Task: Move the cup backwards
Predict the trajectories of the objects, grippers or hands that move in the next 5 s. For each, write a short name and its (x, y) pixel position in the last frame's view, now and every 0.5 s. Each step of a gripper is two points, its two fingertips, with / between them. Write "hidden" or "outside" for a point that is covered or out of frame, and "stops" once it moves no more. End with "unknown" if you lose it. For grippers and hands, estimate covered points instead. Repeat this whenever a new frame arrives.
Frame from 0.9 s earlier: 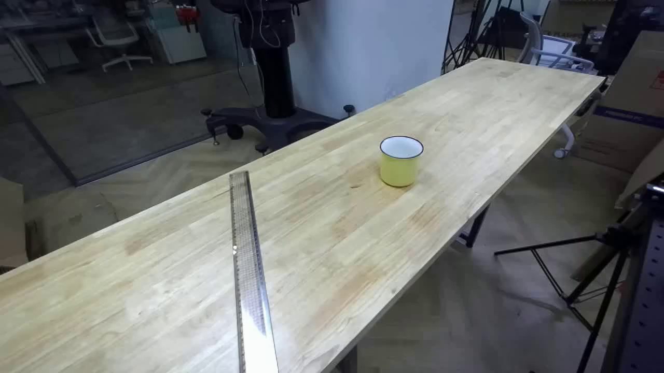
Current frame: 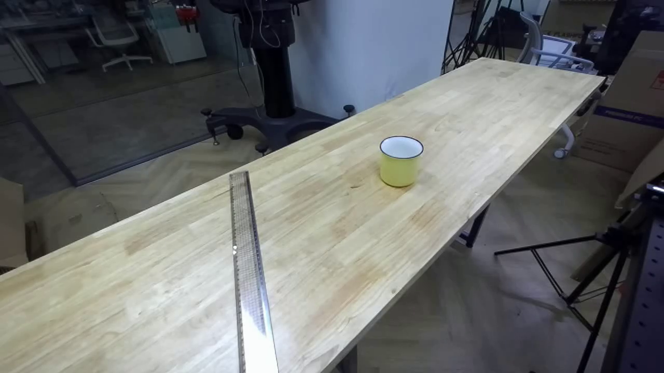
gripper: outside outside (484, 20)/(471, 35) (427, 62)/(418, 79) (420, 66)/(410, 84) (406, 96)/(391, 115) (406, 120)/(390, 139) (403, 136)/(389, 155) (407, 150)/(394, 170) (404, 162)/(398, 172) (400, 165)/(399, 168)

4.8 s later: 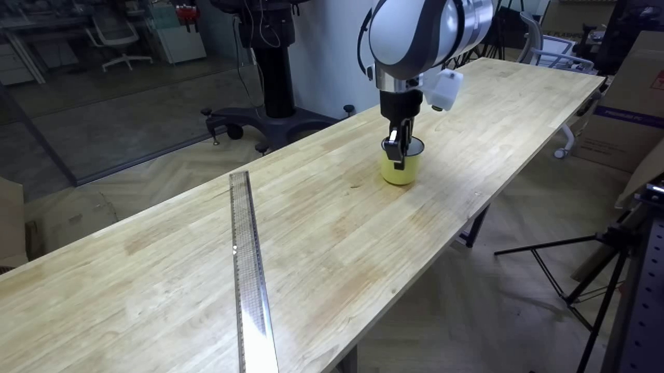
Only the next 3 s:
yellow cup: (402, 160) (400, 157) (391, 154) (382, 151) (374, 148) (369, 146) (367, 147)
gripper: (401, 165)/(399, 169) (396, 162)/(395, 165) (381, 147)/(380, 149) (372, 142)/(371, 145) (372, 152)/(372, 155) (368, 151)/(368, 154) (362, 136)/(360, 149)

